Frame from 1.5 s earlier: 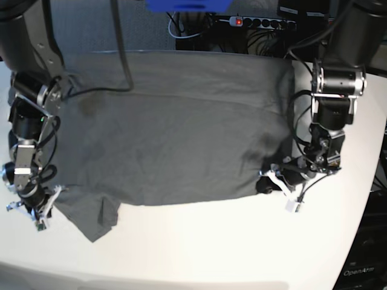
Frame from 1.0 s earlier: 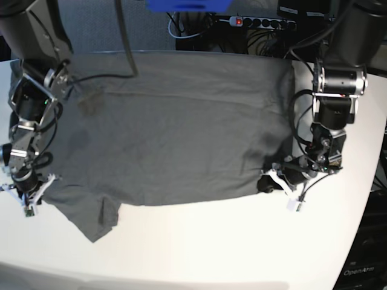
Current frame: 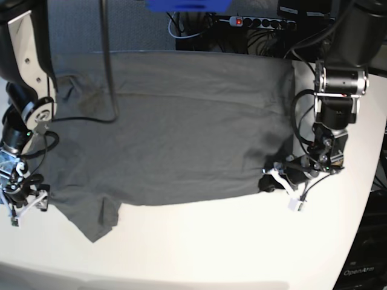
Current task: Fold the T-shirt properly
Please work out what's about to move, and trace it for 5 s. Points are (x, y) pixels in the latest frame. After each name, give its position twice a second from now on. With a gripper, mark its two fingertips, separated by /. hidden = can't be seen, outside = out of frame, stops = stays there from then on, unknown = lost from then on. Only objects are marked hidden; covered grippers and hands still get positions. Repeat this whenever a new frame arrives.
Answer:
dark grey T-shirt: (154, 130) (154, 130) (154, 130) (154, 130) (154, 130) (154, 130) (154, 130) (154, 130) (153, 128) (153, 125) (151, 119)
robot's left gripper: (266, 180)/(265, 180) (266, 180)/(265, 180) (267, 180)/(266, 180) (267, 180)/(266, 180) (267, 180)/(266, 180) (267, 180)/(266, 180) (267, 180)/(266, 180) (268, 180)/(266, 180) (268, 180)/(267, 180) (268, 180)/(267, 180) (275, 168)/(274, 168)
robot's right gripper: (45, 210)/(23, 206) (52, 203)/(31, 199) (64, 193)/(43, 188) (64, 193)/(43, 188) (69, 189)/(49, 184) (73, 185)/(54, 180) (72, 183)/(58, 179) (70, 180)/(60, 178) (62, 175)/(60, 174) (53, 160)/(52, 160) (49, 172)/(47, 172)

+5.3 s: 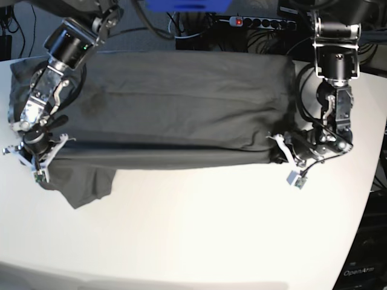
dark grey T-shirt: (149, 114) (149, 110) (149, 106) (151, 104) (160, 104) (175, 105) (175, 105) (173, 105) stops
robot's left gripper: (275, 159)/(274, 158) (283, 156)/(282, 155) (283, 159)/(281, 158) (286, 155)/(285, 154) (299, 153)/(298, 152) (315, 157)/(314, 156) (314, 157)/(313, 157) (293, 154)/(291, 153) (282, 146)/(281, 146) (289, 143)/(287, 142) (280, 135)/(279, 135)
robot's right gripper: (45, 163)/(43, 163) (33, 153)/(32, 153) (26, 140)/(24, 140) (21, 137)/(19, 137) (18, 128)/(17, 128) (1, 110)/outside (28, 114)/(27, 114) (50, 132)/(49, 132) (64, 146)/(63, 147) (67, 139)/(51, 142) (77, 137)/(57, 141)

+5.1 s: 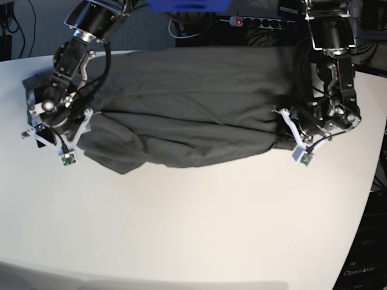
dark grey T-shirt: (171, 105) (171, 105) (171, 105) (169, 106) (165, 109) (161, 115) (155, 123) (156, 135) (155, 136) (154, 134) (153, 129)
robot's left gripper: (280, 135)/(279, 135) (280, 136)/(279, 135) (280, 136)/(279, 135) (281, 136)/(280, 135) (282, 142)/(280, 141) (281, 172)/(280, 171) (265, 196)/(264, 195) (264, 217)/(263, 216) (257, 216)/(255, 216) (256, 207)/(255, 206) (269, 198)/(268, 197)
robot's right gripper: (78, 135)/(58, 140) (79, 137)/(59, 141) (81, 129)/(62, 130) (79, 132)/(73, 133) (65, 155)/(64, 155) (56, 185)/(55, 185) (50, 215)/(49, 215) (52, 233)/(51, 233) (47, 222)/(46, 222) (34, 205)/(33, 205) (12, 183)/(11, 183)

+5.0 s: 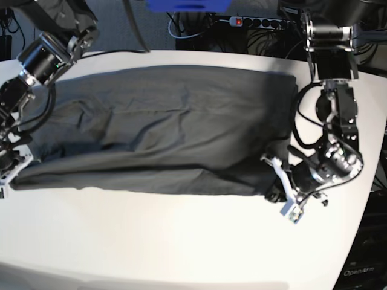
dark grey T-shirt: (153, 129) (157, 120) (155, 114) (153, 108) (152, 106) (155, 105) (156, 104) (155, 104) (152, 103) (149, 102) (149, 102)
robot's left gripper: (269, 198)/(268, 197) (284, 184)/(283, 183) (288, 161)/(287, 160) (293, 144)/(291, 143) (291, 129)/(289, 128) (289, 110)/(287, 109) (289, 103)/(288, 102) (298, 110)/(281, 98) stops
robot's right gripper: (12, 183)/(11, 183) outside outside outside (7, 106)/(6, 106) (22, 93)/(21, 93) (26, 94)/(17, 92) (28, 94)/(4, 86) (4, 94)/outside (9, 81)/outside (19, 72)/outside

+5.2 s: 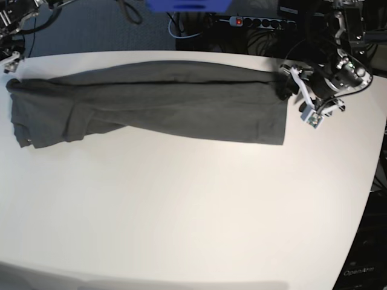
robot's left gripper: (298, 110)/(282, 99) (298, 112)/(281, 100) (298, 112)/(281, 101) (298, 112)/(281, 101) (298, 111)/(281, 100) (314, 131)/(297, 123) (317, 130)/(301, 121) (314, 125)/(297, 117) (310, 123)/(295, 119) (296, 121)/(282, 116) (320, 124)/(306, 119)
robot's right gripper: (5, 70)/outside outside (18, 117)/(18, 117) (31, 116)/(31, 116) (37, 124)/(37, 124) stops

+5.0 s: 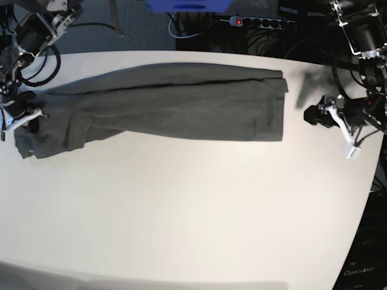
robot's left gripper: (320, 124)/(306, 119) (291, 122)/(278, 117) (284, 113)/(272, 110) (297, 115)/(286, 113) (290, 116)/(278, 114) (282, 119)/(272, 118) (273, 122)/(262, 121) (268, 116)/(266, 116) (267, 120)/(266, 120) (259, 130)/(258, 130) (234, 139)/(232, 139)

